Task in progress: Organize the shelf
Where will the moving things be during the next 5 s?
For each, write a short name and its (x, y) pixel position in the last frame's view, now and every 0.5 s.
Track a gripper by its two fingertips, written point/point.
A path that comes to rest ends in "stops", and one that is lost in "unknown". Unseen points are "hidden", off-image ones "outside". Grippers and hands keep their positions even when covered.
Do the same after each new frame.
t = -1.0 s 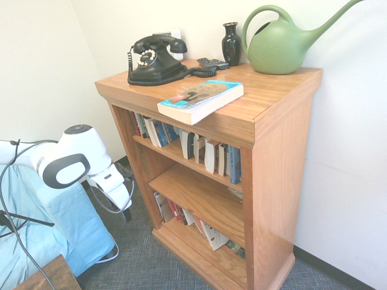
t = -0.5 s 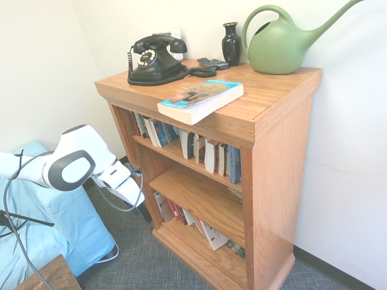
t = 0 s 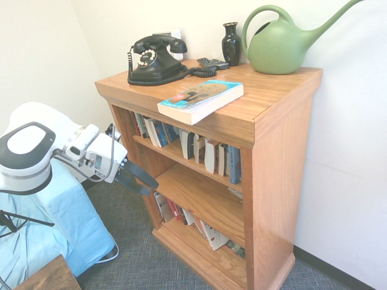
blue and gold paperback book: (201, 101) (201, 101) (201, 101) (201, 101) (201, 101) (201, 101) (201, 100) (189, 109) (158, 135) (127, 161) (135, 163)
gripper: (157, 189)/(149, 194) (151, 137)/(157, 159) (154, 112)/(164, 136) (170, 98)/(179, 123) (180, 85)/(187, 110) (188, 93)/(193, 111) (189, 99)/(191, 107) (183, 94)/(185, 99) (140, 124)/(142, 126) (115, 171)/(115, 171) (123, 171)/(122, 171)

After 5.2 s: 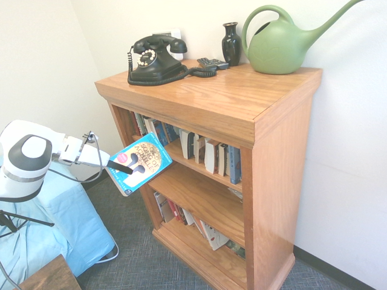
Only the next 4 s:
blue and gold paperback book: (138, 164) (141, 154) (151, 148) (158, 146) (162, 141) (163, 137) stops
gripper: (131, 170)/(130, 170) (134, 159)/(132, 159) (145, 153)/(143, 153) (151, 150)/(149, 149) (159, 142)/(157, 142) (158, 138)/(156, 138) (159, 138)/(157, 138) (159, 138)/(157, 138) (159, 139)/(152, 137)

